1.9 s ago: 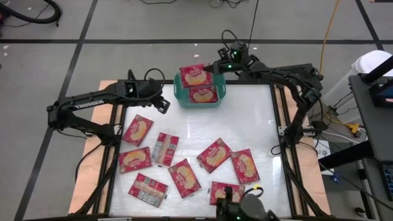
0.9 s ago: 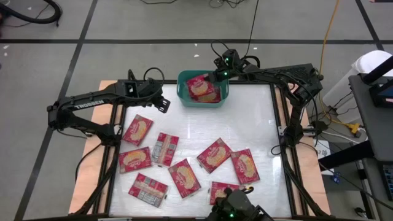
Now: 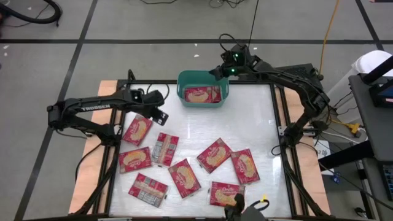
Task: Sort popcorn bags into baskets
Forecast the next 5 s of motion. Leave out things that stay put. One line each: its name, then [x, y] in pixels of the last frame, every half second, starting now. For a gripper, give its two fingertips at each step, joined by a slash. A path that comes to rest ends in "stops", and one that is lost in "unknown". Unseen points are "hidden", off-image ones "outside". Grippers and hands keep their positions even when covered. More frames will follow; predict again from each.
red popcorn bag: [165, 149] [165, 149] [165, 149] [165, 149] [164, 148] [165, 143] [175, 141] [175, 125] [180, 105] [196, 88] [193, 76]
robot's left gripper: [156, 115]/[160, 117] [153, 139]/[159, 145] [155, 151]/[158, 162] [156, 159]/[158, 169] [160, 160]/[160, 166] [165, 155]/[165, 156] [170, 144]/[170, 144] [173, 126]/[173, 126] [180, 105]/[180, 105] [196, 87]/[196, 87] [192, 71]/[192, 71]
robot's right gripper: [209, 72]/[211, 71] [204, 88]/[205, 87] [197, 110]/[198, 109] [198, 123]/[199, 121] [199, 125]/[200, 124] [199, 125]/[200, 124] [198, 125]/[199, 123] [204, 111]/[205, 109] [218, 105]/[218, 103] [221, 100]/[222, 98] [222, 99]/[222, 97]

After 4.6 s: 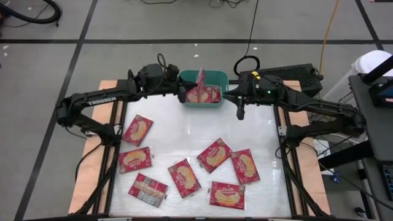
red popcorn bag: [200, 85] [191, 74] [190, 72] [190, 73] [192, 76] [193, 77] [193, 75] [193, 72] [192, 72] [192, 68] [202, 61]
robot's left gripper: [197, 84]/[197, 84] [191, 69]/[191, 69] [190, 68]/[190, 68] [190, 69]/[190, 69] [192, 73]/[192, 73] [194, 76]/[194, 76] [194, 77]/[194, 77] [193, 69]/[193, 69] [192, 70]/[192, 70] [192, 63]/[192, 63] [202, 56]/[202, 56]
robot's right gripper: [222, 96]/[223, 94] [223, 103]/[223, 101] [239, 131]/[239, 130] [236, 129]/[236, 127] [235, 127]/[235, 126] [235, 127]/[235, 126] [231, 118]/[231, 116] [228, 106]/[229, 104] [241, 88]/[241, 86] [228, 77]/[228, 76] [210, 78]/[212, 75]

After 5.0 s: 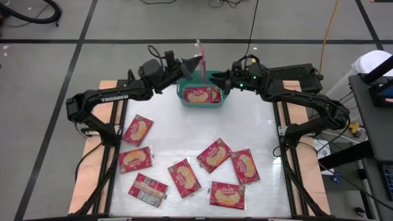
red popcorn bag: [202, 61] [211, 58] [209, 55] [210, 55] [210, 57] [210, 56] [210, 55] [208, 55] [207, 57] stops
robot's left gripper: [202, 56]/[202, 56] [210, 51]/[210, 51] [210, 50]/[210, 50] [210, 50]/[210, 50] [210, 50]/[210, 50] [211, 52]/[211, 52] [208, 48]/[208, 48] [207, 48]/[207, 48] [209, 51]/[209, 51] [206, 48]/[206, 48] [206, 49]/[206, 49]
robot's right gripper: [210, 78]/[212, 75] [209, 81]/[209, 80] [213, 75]/[209, 77] [216, 70]/[211, 71] [215, 67]/[209, 73] [216, 68]/[210, 71] [214, 68]/[210, 70] [211, 71]/[204, 75] [215, 65]/[206, 69] [209, 69]/[202, 71] [214, 65]/[206, 67]

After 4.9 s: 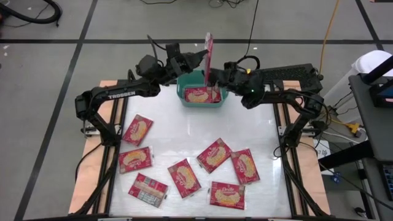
red popcorn bag: [208, 59] [211, 58] [212, 58] [208, 68] [201, 79] [198, 86] [197, 92] stops
red popcorn bag: [185, 178] [185, 178] [185, 178] [185, 178] [185, 178] [185, 178] [185, 178] [185, 178] [185, 178] [185, 178] [188, 169]
robot's left gripper: [207, 51]/[207, 51] [205, 50]/[205, 50] [197, 59]/[197, 59] [173, 80]/[179, 82] [171, 107]/[176, 110] [174, 124]/[178, 127] [173, 130]/[177, 135] [166, 153]/[170, 158] [166, 161]/[171, 170] [171, 165]/[175, 173] [178, 164]/[178, 164]
robot's right gripper: [211, 68]/[203, 70] [220, 57]/[215, 58] [217, 60]/[216, 60] [214, 69]/[214, 69] [205, 79]/[205, 79] [202, 87]/[203, 87] [203, 78]/[206, 78] [211, 86]/[214, 84] [220, 109]/[221, 105] [220, 115]/[221, 110] [219, 113]/[220, 108]

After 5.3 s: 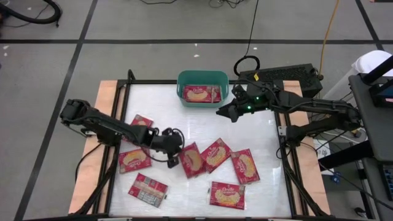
red popcorn bag: [192, 160] [194, 146] [196, 136] [197, 134] [198, 129] [192, 101] [191, 70] [198, 63] [202, 70] [198, 81] [197, 88]
robot's left gripper: [182, 151]/[182, 151] [186, 137]/[186, 137] [189, 128]/[189, 128] [189, 126]/[189, 126] [191, 118]/[191, 120] [178, 98]/[182, 103] [167, 90]/[172, 93] [164, 88]/[170, 92] [166, 91]/[171, 95] [168, 95]/[173, 99] [167, 97]/[172, 101]
robot's right gripper: [216, 113]/[219, 110] [204, 122]/[206, 118] [195, 129]/[196, 121] [193, 128]/[193, 124] [196, 121]/[196, 120] [194, 93]/[194, 93] [198, 63]/[198, 63] [205, 57]/[205, 57] [210, 65]/[210, 65] [205, 73]/[205, 73] [201, 81]/[202, 81]

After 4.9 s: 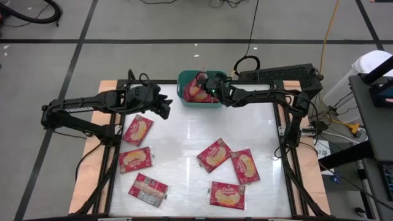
red popcorn bag: [138, 130] [138, 130] [138, 130] [138, 130] [138, 130] [138, 130] [138, 131] [144, 129] [159, 117] [174, 105] [192, 90]
robot's left gripper: [168, 97]/[172, 101] [162, 100]/[167, 104] [150, 109]/[155, 113] [146, 120]/[151, 123] [145, 119]/[152, 125] [149, 121]/[155, 126] [152, 125]/[152, 125] [159, 120]/[159, 120] [167, 104]/[167, 105] [175, 91]/[175, 91] [186, 66]/[186, 66]
robot's right gripper: [202, 80]/[202, 81] [197, 82]/[201, 85] [203, 84]/[208, 85] [206, 84]/[211, 83] [202, 100]/[207, 97] [205, 103]/[209, 100] [206, 104]/[210, 100] [210, 103]/[214, 98] [214, 103]/[218, 99] stops

